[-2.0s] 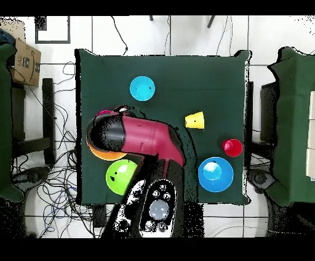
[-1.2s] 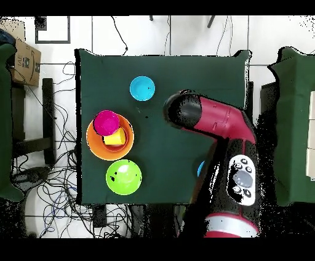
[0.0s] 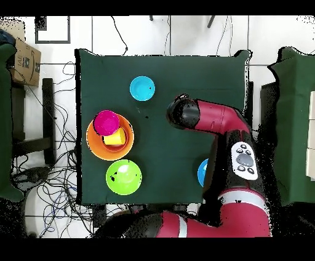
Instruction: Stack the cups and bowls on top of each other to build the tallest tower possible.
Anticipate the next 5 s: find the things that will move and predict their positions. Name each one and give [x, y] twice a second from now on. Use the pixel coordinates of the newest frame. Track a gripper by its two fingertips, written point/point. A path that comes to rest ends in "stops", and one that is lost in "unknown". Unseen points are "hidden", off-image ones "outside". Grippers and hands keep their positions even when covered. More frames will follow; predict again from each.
gripper: [187, 101]/[193, 108] [192, 95]/[199, 102] [189, 96]/[196, 104] [190, 111]/[196, 118] [191, 123]/[197, 131] [193, 126]/[197, 135] [192, 130]/[195, 138] [192, 126]/[195, 135] [197, 119]/[200, 128] [203, 109]/[206, 118] [201, 99]/[204, 109]

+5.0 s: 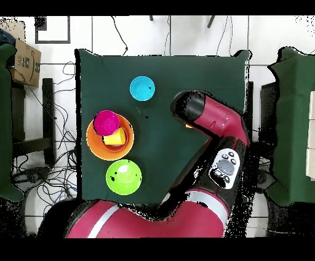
gripper: [201, 99]/[204, 109] [192, 97]/[195, 107] [188, 102]/[191, 111] [192, 103]/[194, 112] [194, 101]/[196, 110] [195, 99]/[197, 109] [194, 105]/[197, 114] [193, 111]/[196, 120] [194, 109]/[197, 118] stops

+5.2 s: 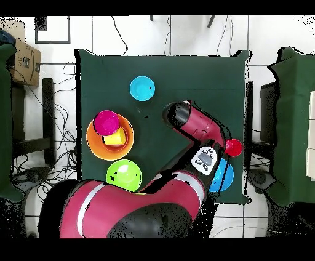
yellow cup: hidden hidden [195, 121] [195, 123] [195, 122] [196, 122] [198, 120] [201, 119] [205, 119] [209, 119] [213, 119]
gripper: [192, 108]/[194, 117] [192, 108]/[194, 117] [192, 113]/[193, 122] [191, 118]/[192, 128] [191, 120]/[193, 129] [192, 122]/[193, 131] [193, 120]/[195, 129] [194, 125]/[195, 134] [194, 125]/[196, 133] [194, 124]/[195, 132] [187, 119]/[188, 129]

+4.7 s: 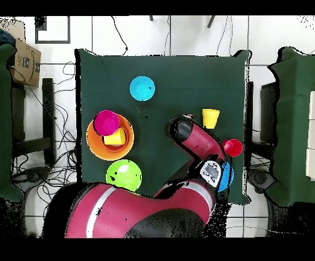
red cup: [232, 148] [232, 148] hidden [232, 148] [232, 148] hidden hidden hidden [223, 145] [221, 142] [225, 140]
gripper: [192, 121]/[193, 130] [187, 120]/[189, 130] [217, 124]/[218, 134] [249, 136]/[251, 146] [244, 130]/[247, 140] [233, 127]/[237, 137] [228, 134]/[233, 142] [222, 137]/[230, 142] [207, 139]/[214, 144] [200, 139]/[207, 142] [207, 135]/[215, 139]

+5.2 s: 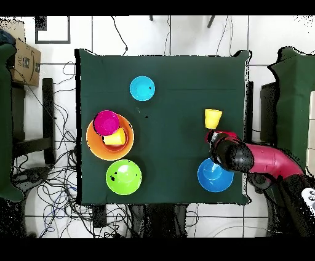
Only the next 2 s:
red cup: [227, 139] hidden hidden [225, 148] [225, 149]
gripper: [211, 132]/[219, 136] [221, 123]/[230, 128] [228, 122]/[237, 126] [227, 125]/[235, 130] [225, 129]/[233, 134]

